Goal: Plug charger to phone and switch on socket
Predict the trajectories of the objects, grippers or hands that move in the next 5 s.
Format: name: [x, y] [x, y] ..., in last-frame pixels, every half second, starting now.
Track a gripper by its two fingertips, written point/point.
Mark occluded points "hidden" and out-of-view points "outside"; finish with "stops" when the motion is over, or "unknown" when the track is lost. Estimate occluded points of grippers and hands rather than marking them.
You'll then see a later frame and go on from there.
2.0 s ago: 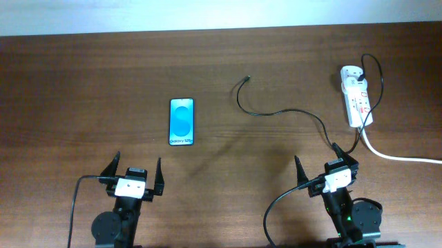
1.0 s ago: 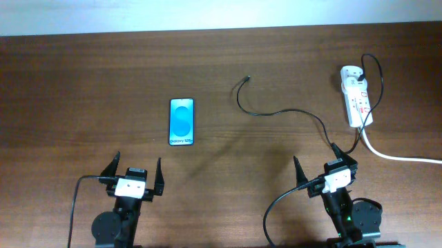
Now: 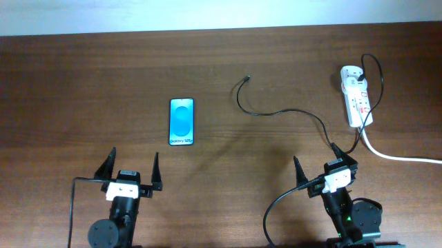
blue-screen smartphone: [182, 121] [182, 121] [182, 121] [182, 121] [182, 120] [182, 115] [187, 114] [200, 111] [192, 109] [199, 102] [209, 112]
robot's left gripper: [115, 149]/[155, 153] [113, 84]/[152, 89] [161, 72]/[187, 73] [168, 118]/[198, 115] [169, 118]/[196, 117] [171, 116]/[194, 114] [172, 110]/[195, 105] [195, 112]/[214, 98] [182, 117]/[198, 98] [193, 110]/[202, 87] [202, 123]/[213, 102]
robot's right gripper: [296, 156]/[331, 144] [295, 157]/[331, 144] [295, 157]/[330, 144] [295, 157]/[330, 144] [295, 157]/[330, 144] [295, 157]/[330, 144] [295, 157]/[330, 144] [295, 157]/[330, 144] [295, 156]/[327, 148] [264, 100]/[281, 93] [227, 113]/[239, 118]

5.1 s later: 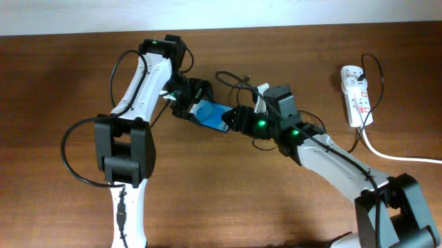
blue-screen smartphone: [211, 114] [226, 110] [253, 75] [255, 41] [247, 35] [236, 36] [218, 44] [200, 51] [197, 50] stops
robot's left gripper: [202, 124]/[214, 103] [210, 128]/[223, 108] [215, 91]/[219, 87] [221, 64]/[222, 47] [246, 36]/[248, 22] [249, 23]/[250, 17] [211, 17]/[211, 16] [205, 44]/[205, 43] [200, 43]/[200, 42] stops
robot's right gripper: [224, 116]/[236, 121] [226, 118]/[231, 121] [263, 95]/[263, 95] [266, 46]/[267, 47] [255, 42]/[255, 43] [251, 38]/[251, 38] [244, 52]/[247, 59] [261, 78]/[267, 84] [239, 83]/[245, 87] [238, 79]/[242, 84] [252, 85]/[252, 85]

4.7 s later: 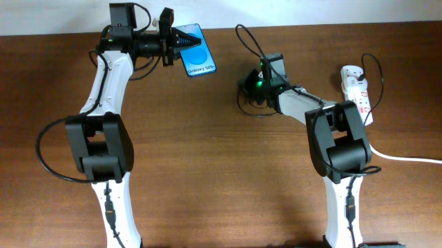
blue-screen smartphone: [195, 50] [195, 51] [209, 56] [209, 43] [215, 47] [218, 47] stops
black charger cable: [317, 116] [321, 122] [307, 124] [298, 118] stops
robot's left gripper: [200, 43]/[200, 42] [200, 43]/[200, 42] [215, 47]/[216, 47] [215, 35]/[215, 34] [222, 39]/[222, 38] [223, 38]/[223, 37] [219, 37]/[219, 36] [226, 38]/[226, 38] [226, 38]/[226, 37] [222, 37]/[222, 36] [227, 39]/[227, 38]
robot's right gripper: [238, 81]/[240, 84] [257, 97]/[258, 97] [236, 115]/[236, 115] [214, 99]/[214, 99] [215, 95]/[215, 95] [218, 93]/[218, 93] stops

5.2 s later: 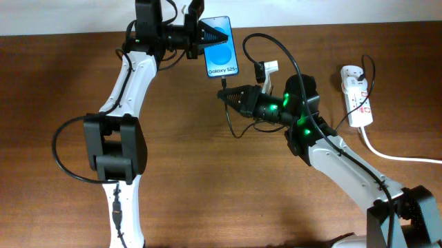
blue-screen smartphone: [220, 47] [220, 49] [216, 47] [217, 48] [221, 49] [223, 49] [223, 49] [222, 49] [222, 55] [218, 76] [214, 98]
black charger cable: [300, 118] [300, 118] [300, 118] [300, 118] [300, 119] [301, 119] [301, 118] [301, 118] [300, 120] [299, 125] [297, 129]
robot's left gripper: [227, 39]/[227, 38] [231, 42]/[231, 41] [221, 39]/[221, 38] [225, 40]/[225, 39] [229, 41]/[229, 40] [231, 41]/[231, 41] [232, 42]/[232, 41] [230, 40]/[230, 40] [231, 42]/[231, 42] [210, 92]/[211, 92] [202, 98]/[211, 96]
robot's right gripper: [220, 94]/[220, 94] [220, 93]/[220, 94] [220, 95]/[220, 95] [220, 95]/[220, 95] [220, 96]/[220, 96] [220, 97]/[220, 97] [224, 96]/[224, 96] [223, 93]/[223, 93] [242, 103]/[251, 104] [268, 102]/[282, 103] [268, 102]/[282, 103]

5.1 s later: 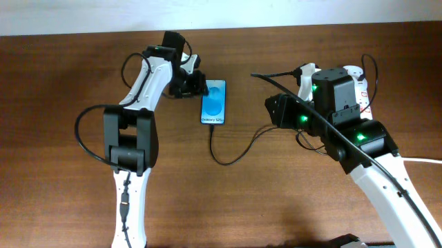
robot's left gripper: [193, 96]/[208, 94] [129, 51]/[153, 49] [117, 47]/[155, 44] stops
robot's right gripper: [268, 102]/[282, 103] [399, 84]/[428, 106] [401, 85]/[421, 105] [368, 94]/[389, 109] [365, 91]/[386, 106] [363, 94]/[386, 108] [373, 96]/[396, 112] [383, 103]/[428, 113] [334, 121]/[377, 115] [315, 143]/[353, 138] [312, 149]/[347, 147]

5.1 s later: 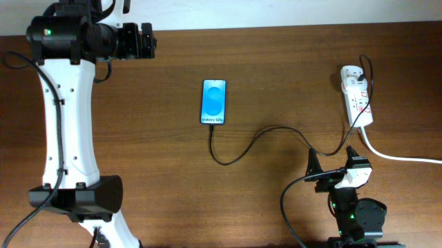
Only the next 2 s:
robot's left gripper: [116, 47]/[155, 44] [112, 76]/[151, 74] [107, 140]/[150, 145] [116, 154]/[154, 159] [116, 154]/[154, 159]

